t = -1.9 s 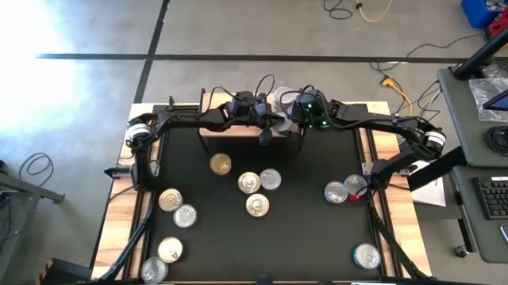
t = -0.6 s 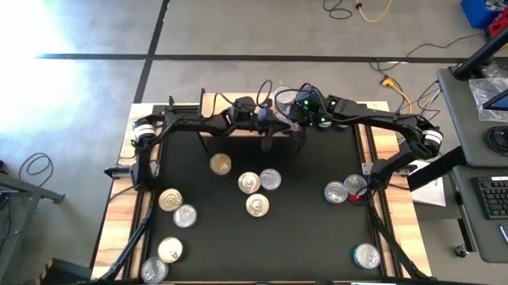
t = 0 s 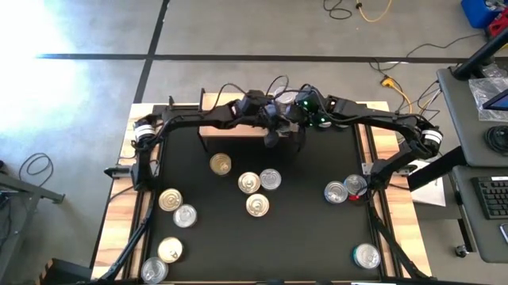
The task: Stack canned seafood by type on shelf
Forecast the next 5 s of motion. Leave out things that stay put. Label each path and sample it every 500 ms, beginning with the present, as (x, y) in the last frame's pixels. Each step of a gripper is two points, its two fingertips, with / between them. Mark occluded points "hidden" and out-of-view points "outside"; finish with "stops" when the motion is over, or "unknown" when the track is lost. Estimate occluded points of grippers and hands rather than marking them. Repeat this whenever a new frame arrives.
silver can with teal label: (366, 256) (366, 256) (366, 256) (366, 256) (366, 256) (366, 256) (366, 256) (366, 256) (366, 256) hidden (324, 246)
left gripper: (291, 123)/(291, 125) (294, 121)/(293, 123) (297, 120)/(296, 122) (297, 118)/(295, 121) (295, 116)/(294, 118) (283, 132)/(282, 135) (261, 172)/(260, 175) (246, 200)/(244, 202) (230, 227)/(228, 230) (231, 238)/(230, 241) (246, 244)/(244, 246)
right gripper: (279, 111)/(282, 131) (281, 111)/(283, 132) (282, 109)/(284, 132) (286, 106)/(287, 130) (294, 105)/(294, 130) (308, 123)/(308, 148) (322, 162)/(325, 187) (335, 198)/(341, 222) (348, 235)/(357, 257) (338, 239)/(348, 261) (315, 235)/(323, 256)

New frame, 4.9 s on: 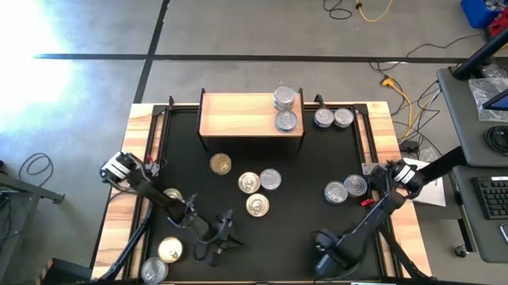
silver can with teal label: (327, 246) (310, 247) (310, 247) (287, 242) (283, 240) (265, 242) (259, 243) stops
left gripper: (245, 244)/(243, 246) (251, 242)/(250, 245) (252, 242)/(252, 245) (252, 240)/(252, 242) (258, 234)/(257, 237) (248, 241)/(247, 243) (245, 242)/(244, 244) (247, 243)/(247, 245) (250, 243)/(249, 246) stops
right gripper: (317, 235)/(326, 256) (306, 236)/(311, 256) (322, 249)/(325, 258) (291, 241)/(293, 249) (291, 241)/(293, 246) (272, 240)/(273, 245) (268, 239)/(268, 246) (265, 238)/(264, 250) (262, 236)/(260, 255) stops

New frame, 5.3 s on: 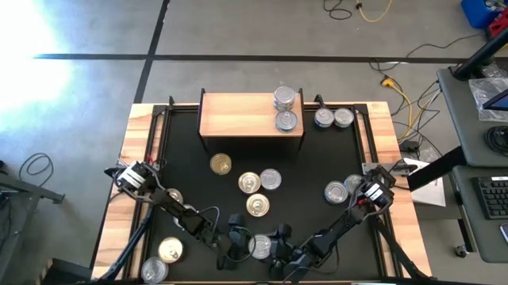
silver can with teal label: (260, 246) (260, 246) (257, 238) (256, 234) (270, 200) (285, 156) (292, 125) (289, 120) (287, 116) stops
left gripper: (252, 244)/(251, 247) (252, 244)/(251, 247) (248, 238)/(248, 241) (234, 232)/(234, 235) (237, 210)/(237, 213) (246, 182)/(246, 185) (256, 156)/(256, 159) (264, 136)/(264, 138) (272, 118)/(272, 119) (280, 108)/(280, 110) (288, 99)/(288, 101)
right gripper: (260, 235)/(257, 257) (261, 235)/(257, 257) (259, 228)/(254, 249) (257, 224)/(253, 245) (271, 190)/(266, 212) (286, 146)/(282, 168) (291, 116)/(289, 136) (288, 110)/(286, 131) (286, 106)/(284, 127) stops

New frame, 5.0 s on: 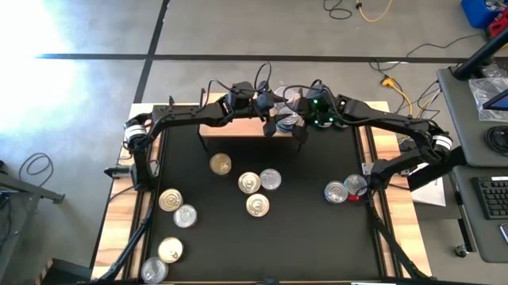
left gripper: (288, 99)/(288, 101) (291, 105)/(291, 107) (291, 105)/(291, 107) (286, 117)/(285, 120) (287, 119)/(286, 121) (289, 122)/(288, 125) (291, 126)/(289, 128) (285, 114)/(284, 116) (271, 115)/(270, 117) (265, 118)/(264, 120) (269, 121)/(269, 124)
right gripper: (286, 106)/(284, 127) (285, 108)/(283, 128) (285, 108)/(283, 128) (285, 108)/(283, 128) (285, 108)/(283, 128) (287, 107)/(285, 129) (290, 106)/(288, 129) (298, 105)/(294, 129) (300, 105)/(296, 129) (303, 101)/(299, 125) (303, 106)/(300, 122)

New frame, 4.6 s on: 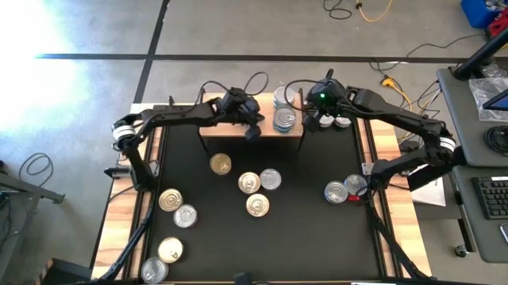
silver can with blue label: (336, 192) (336, 192) (336, 192) (336, 192) (336, 192) (336, 192) (336, 192) (336, 192) (335, 192) (320, 207) (301, 226)
left gripper: (265, 117)/(264, 120) (270, 122)/(270, 125) (275, 126)/(274, 129) (274, 129)/(273, 131) (268, 150)/(267, 152) (247, 203)/(246, 205) (233, 232)/(232, 235) (239, 233)/(238, 235) (244, 234)/(243, 236) (248, 244)/(247, 246) (256, 256)/(255, 259)
right gripper: (304, 100)/(300, 123) (303, 108)/(300, 122) (300, 114)/(300, 120) (295, 114)/(295, 117) (304, 115)/(303, 119) (304, 161)/(303, 164) (310, 188)/(311, 196) (320, 187)/(330, 200) (325, 185)/(340, 200) (314, 200)/(322, 217) (298, 227)/(296, 240)

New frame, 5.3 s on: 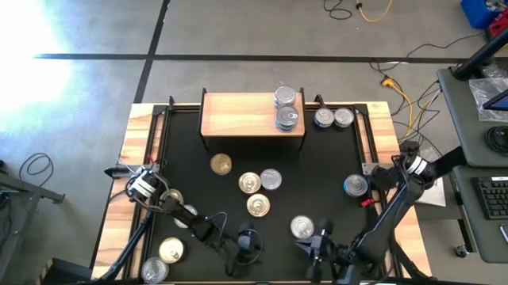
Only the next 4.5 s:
silver can with blue label: (302, 226) (302, 226) (302, 226) (302, 226) (302, 226) (301, 226) (297, 226) (298, 230) (298, 233) (299, 237)
left gripper: (261, 260)/(260, 263) (263, 260)/(261, 263) (266, 256)/(264, 259) (270, 253)/(268, 255) (273, 249)/(272, 252) (278, 246)/(277, 249) (288, 245)/(287, 249) stops
right gripper: (294, 241)/(294, 244) (304, 252)/(303, 254) (320, 234)/(319, 237) (320, 229)/(319, 240) (319, 224)/(320, 243) (316, 220)/(316, 245) (298, 217)/(298, 241) (298, 218)/(298, 242) (299, 221)/(299, 245) (300, 225)/(300, 249)

